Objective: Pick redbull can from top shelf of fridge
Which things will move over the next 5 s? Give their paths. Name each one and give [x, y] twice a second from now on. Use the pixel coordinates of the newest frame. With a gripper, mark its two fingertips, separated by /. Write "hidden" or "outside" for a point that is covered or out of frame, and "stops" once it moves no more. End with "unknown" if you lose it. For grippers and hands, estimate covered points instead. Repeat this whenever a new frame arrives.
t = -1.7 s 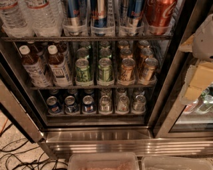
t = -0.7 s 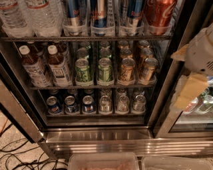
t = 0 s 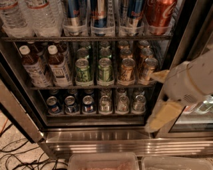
robot gripper: [148, 130]/[151, 76] [131, 133]/[138, 80] [113, 131]/[127, 79] [97, 127]/[118, 76] [92, 124]/[116, 75] [87, 120]/[118, 75] [89, 111]/[128, 73] [94, 103]/[137, 69] [95, 98]/[136, 61] [97, 90]/[138, 53] [99, 80]/[140, 44]

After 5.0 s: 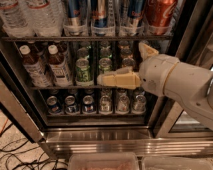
robot gripper: [99, 80]/[140, 44] [96, 73]/[138, 37] [97, 67]/[140, 33] [98, 63]/[143, 30] [97, 59]/[142, 28] [97, 56]/[141, 27] [102, 50]/[134, 29] [106, 43]/[126, 31] [103, 41]/[124, 28] [100, 40]/[123, 24] [96, 36]/[119, 20]

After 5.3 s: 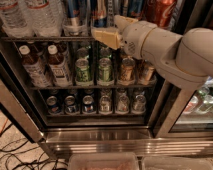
robot gripper: [93, 32]/[116, 17] [92, 30]/[115, 16] [91, 27]/[114, 13] [91, 24]/[113, 12] [90, 24]/[112, 11] [88, 23]/[112, 11] [84, 23]/[112, 11] [85, 22]/[109, 11] [90, 19]/[109, 11] [91, 19]/[108, 12] [92, 16]/[109, 10]

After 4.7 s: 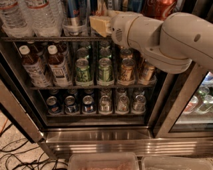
blue and silver Red Bull can: [99, 15] [100, 12] [102, 10] [103, 9] [104, 9] [105, 8] [105, 8] [107, 7] [113, 11] [119, 16] [123, 22]
robot gripper: [91, 19]/[108, 12] [92, 15]/[110, 9] [94, 13]/[112, 6] [95, 11]/[113, 4] [97, 11]/[113, 3] [96, 11]/[113, 2] [96, 10]/[114, 1] [96, 9]/[115, 0] [100, 13]/[120, 4] [105, 21]/[125, 12] [109, 32]/[129, 21]

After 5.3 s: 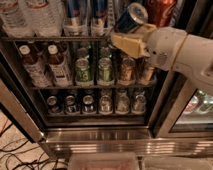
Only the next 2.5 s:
blue and silver Red Bull can: [127, 26] [129, 34] [128, 45] [128, 53] [124, 65] [119, 76]
robot gripper: [112, 36]/[132, 25] [114, 46]/[133, 32] [117, 57]/[134, 42] [118, 65]/[134, 48] [113, 78]/[130, 60] [108, 90]/[126, 71]

